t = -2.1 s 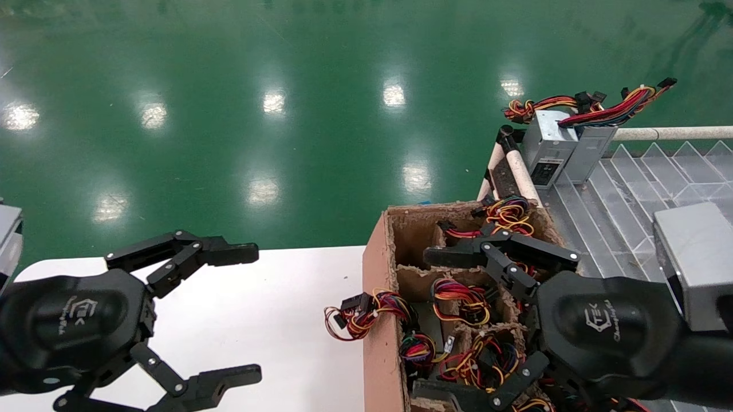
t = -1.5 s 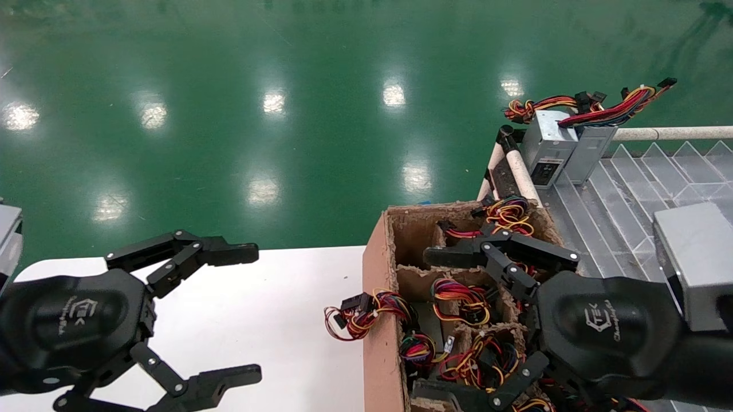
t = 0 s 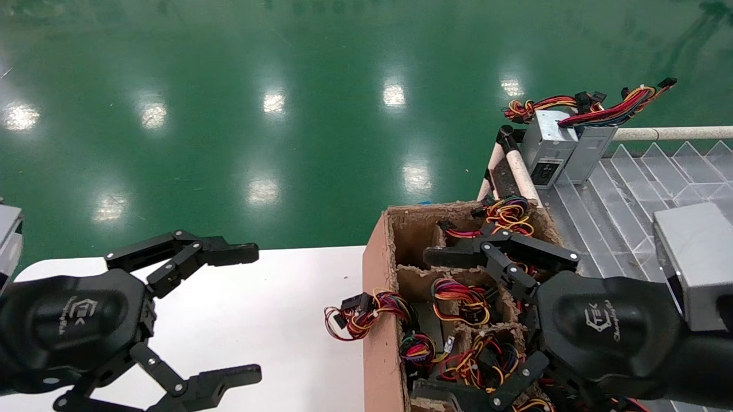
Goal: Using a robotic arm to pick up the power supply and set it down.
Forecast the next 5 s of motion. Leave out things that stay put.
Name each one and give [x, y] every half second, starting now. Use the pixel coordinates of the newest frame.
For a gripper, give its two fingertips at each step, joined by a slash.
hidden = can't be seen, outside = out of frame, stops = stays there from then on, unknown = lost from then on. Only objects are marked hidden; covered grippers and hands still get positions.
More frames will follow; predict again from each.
grey power supply with coloured cables: [427, 366] [427, 366] [427, 366] [427, 366] [427, 366] [427, 366] [427, 366] [427, 366] [435, 335] [447, 283] [460, 231]
robot's left gripper: [258, 374]/[258, 256] [258, 374]/[258, 256] [258, 374]/[258, 256] [258, 373]/[258, 256] [264, 364]/[263, 261] [275, 338]/[274, 279] [280, 315]/[279, 298] stops
robot's right gripper: [438, 375]/[442, 272] [438, 375]/[442, 272] [438, 375]/[442, 272] [438, 375]/[442, 272] [437, 361]/[446, 279] [422, 381]/[427, 310] [424, 380]/[427, 322] [423, 374]/[425, 342] [430, 365]/[431, 354] [440, 318]/[441, 310] [493, 172]/[495, 162]

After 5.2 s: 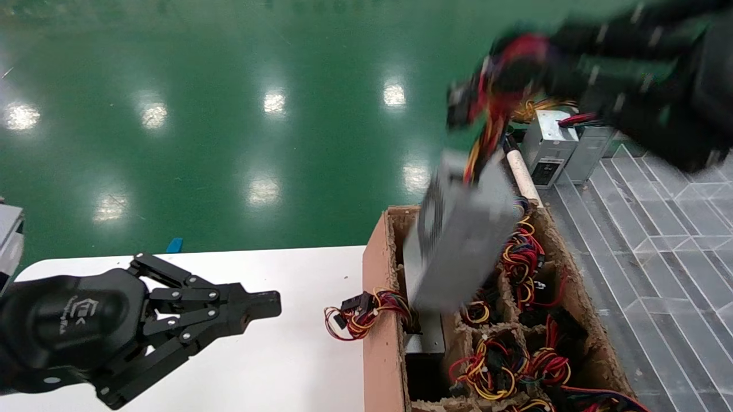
grey power supply with coloured cables: [465, 211] [552, 134] [619, 160] [602, 174] [577, 167] [565, 166] [560, 170] stops
robot's right gripper: [526, 86]/[529, 75] outside [685, 62]/[690, 54] [645, 89]/[648, 83] [604, 81]/[607, 76] [589, 81]/[593, 76] [577, 90]/[581, 86] [564, 88]/[572, 77] [559, 71]/[581, 42] [535, 105]/[566, 60] [503, 159]/[530, 104]

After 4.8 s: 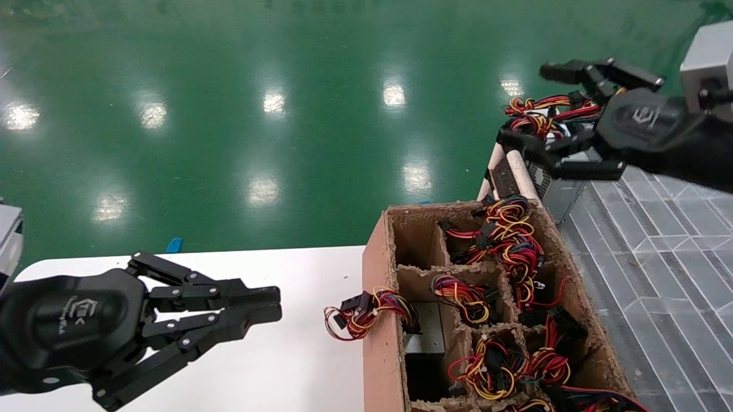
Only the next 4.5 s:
robot's left gripper: [280, 310]/[280, 302] [279, 325]/[277, 289] [269, 353]/[268, 268] [259, 371]/[259, 257] stops
robot's right gripper: [517, 135]/[547, 83] [480, 209]/[501, 146] [443, 343]/[450, 250] [435, 398]/[437, 288] [437, 382]/[441, 277] [438, 378]/[442, 274] stops

